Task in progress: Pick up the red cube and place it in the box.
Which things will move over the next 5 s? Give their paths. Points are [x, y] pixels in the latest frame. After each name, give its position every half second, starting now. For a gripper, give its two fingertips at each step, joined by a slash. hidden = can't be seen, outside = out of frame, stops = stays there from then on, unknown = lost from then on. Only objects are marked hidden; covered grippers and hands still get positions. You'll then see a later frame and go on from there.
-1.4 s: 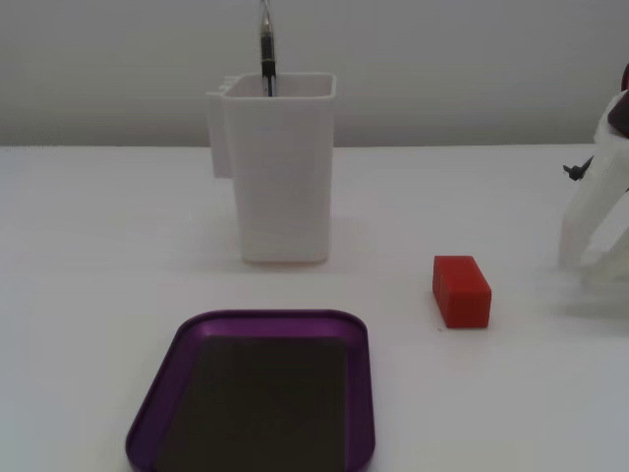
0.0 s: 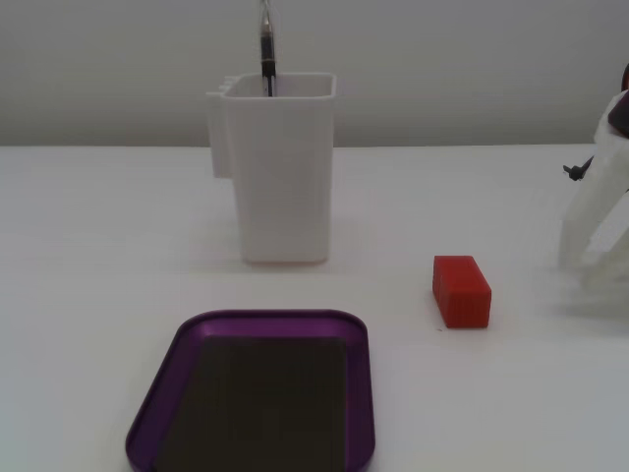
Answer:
red block: [462, 291] [462, 291] [462, 291] [462, 291] [462, 291] [462, 291] [462, 291] [462, 291] [483, 291] [511, 193] [493, 223]
white robot gripper: [567, 266]/[586, 285] [563, 264]/[582, 283] [538, 245]/[555, 264] [535, 167]/[556, 187] [497, 191]/[549, 207] [449, 244]/[539, 254] [408, 290]/[528, 295] [401, 312]/[520, 313] [448, 314]/[519, 312] [479, 212]/[555, 213] [452, 249]/[550, 249]

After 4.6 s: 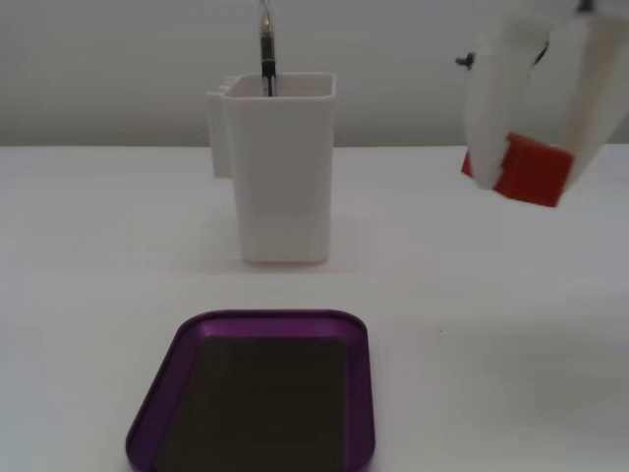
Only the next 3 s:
red block: [517, 168] [487, 237] [314, 327] [318, 344] [323, 373] [327, 378] [321, 377]
white robot gripper: [485, 187]/[564, 189] [443, 265]/[546, 264] [273, 351]/[348, 365] [277, 363]/[352, 375] [285, 379]/[358, 389] [265, 389]/[362, 396] [193, 311]/[348, 330]

